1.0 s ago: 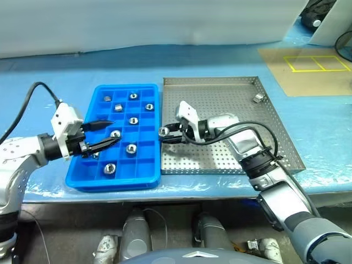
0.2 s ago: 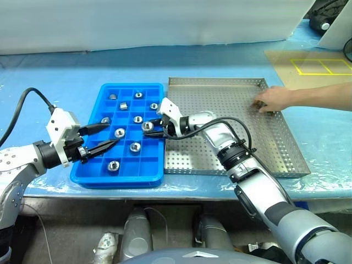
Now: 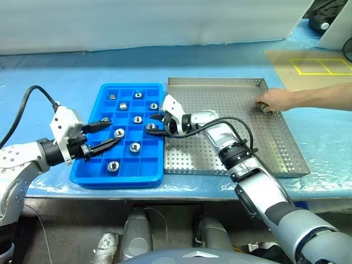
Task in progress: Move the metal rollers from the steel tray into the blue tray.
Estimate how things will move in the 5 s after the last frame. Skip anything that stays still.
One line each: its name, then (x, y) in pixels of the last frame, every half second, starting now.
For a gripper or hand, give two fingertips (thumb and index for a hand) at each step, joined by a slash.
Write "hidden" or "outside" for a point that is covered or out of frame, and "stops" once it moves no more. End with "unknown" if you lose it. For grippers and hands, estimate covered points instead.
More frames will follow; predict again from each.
metal roller: (151, 128) (152, 131) (151, 131) hidden (139, 134) (140, 134) (139, 134) (139, 134) (147, 132) hidden hidden
metal roller: (262, 106) hidden (234, 135) (221, 130) (223, 131) (229, 131) (229, 131) (199, 112) (165, 129) (150, 148) (151, 157)
left gripper: (113, 123)/(122, 138) (118, 119)/(127, 134) (136, 113)/(142, 129) (162, 114)/(167, 129) (162, 120)/(167, 135) (159, 121)/(164, 136) (159, 122)/(164, 136) (139, 112)/(145, 127) (120, 130)/(128, 145) (115, 146)/(124, 162) (118, 146)/(128, 162)
right gripper: (149, 117)/(145, 131) (159, 109)/(153, 129) (195, 98)/(184, 116) (224, 100)/(208, 114) (234, 120)/(218, 131) (229, 126)/(217, 134) (230, 125)/(219, 133) (194, 106)/(186, 116) (157, 124)/(156, 136) (141, 145)/(143, 158) (143, 147)/(146, 163)
human hand: (263, 111)/(255, 104) (242, 139)/(234, 124) outside outside outside outside outside outside outside outside outside

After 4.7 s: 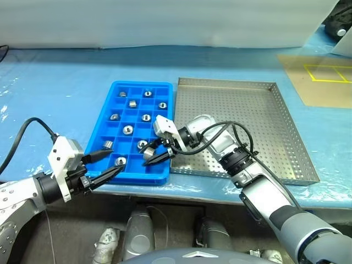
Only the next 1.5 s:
metal roller: (149, 153) (153, 160) (152, 165) (143, 168)
left gripper: (114, 151)/(124, 166) (121, 143)/(130, 159) (132, 130)/(140, 145) (151, 118)/(157, 131)
right gripper: (139, 152)/(142, 165) (146, 144)/(148, 161) (160, 129)/(159, 148) (200, 113)/(189, 127)

